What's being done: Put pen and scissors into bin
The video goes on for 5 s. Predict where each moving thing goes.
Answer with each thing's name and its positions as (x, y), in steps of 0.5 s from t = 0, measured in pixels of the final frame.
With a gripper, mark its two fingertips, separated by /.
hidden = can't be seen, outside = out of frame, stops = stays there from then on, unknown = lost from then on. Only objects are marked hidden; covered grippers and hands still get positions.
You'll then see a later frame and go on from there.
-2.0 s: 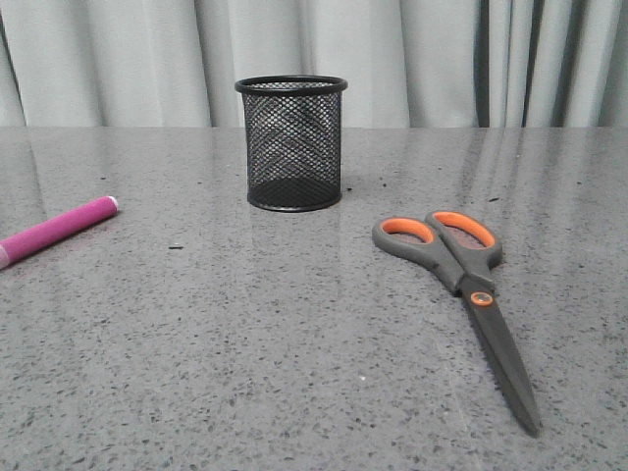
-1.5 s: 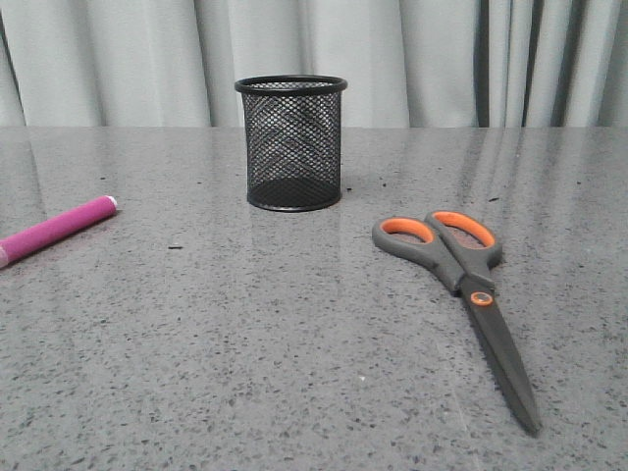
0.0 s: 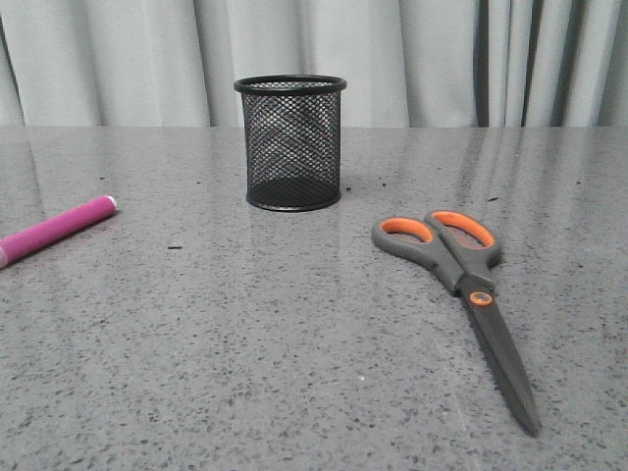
pink pen: (49, 234) (49, 234) (49, 234) (49, 234) (49, 234) (49, 234) (88, 172) (190, 31) (307, 20) (306, 85) (288, 121)
robot's left gripper: outside outside outside outside (62, 206)/(96, 207) (88, 259)/(120, 262) (120, 253)/(130, 255) outside outside (352, 55)/(369, 54) outside

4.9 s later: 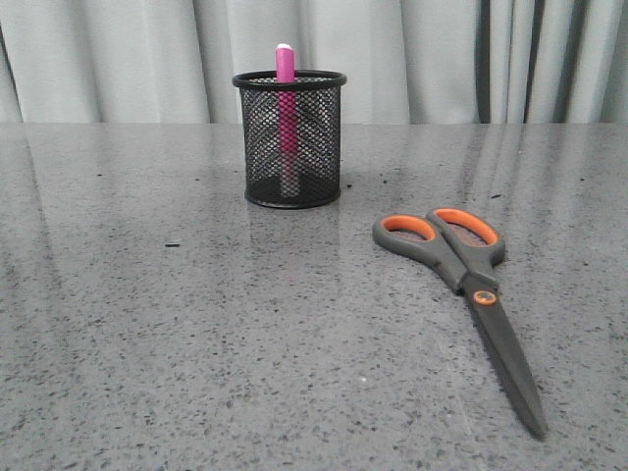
pink pen: (287, 121) (291, 121) (291, 121) (291, 121) (291, 121) (291, 121) (291, 121) (291, 121) (291, 121) (281, 121) (301, 120)
grey and orange scissors: (471, 287) (471, 287) (471, 287) (471, 287) (471, 287) (510, 222) (511, 88) (338, 4) (285, 24) (282, 72) (280, 87)
robot's right gripper: outside outside (478, 226)/(536, 212) (442, 285)/(526, 271) (419, 336)/(498, 323) (445, 338)/(476, 330) (444, 76)/(477, 73) outside (252, 20)/(272, 19) (262, 94)/(282, 91) (233, 7)/(282, 7)

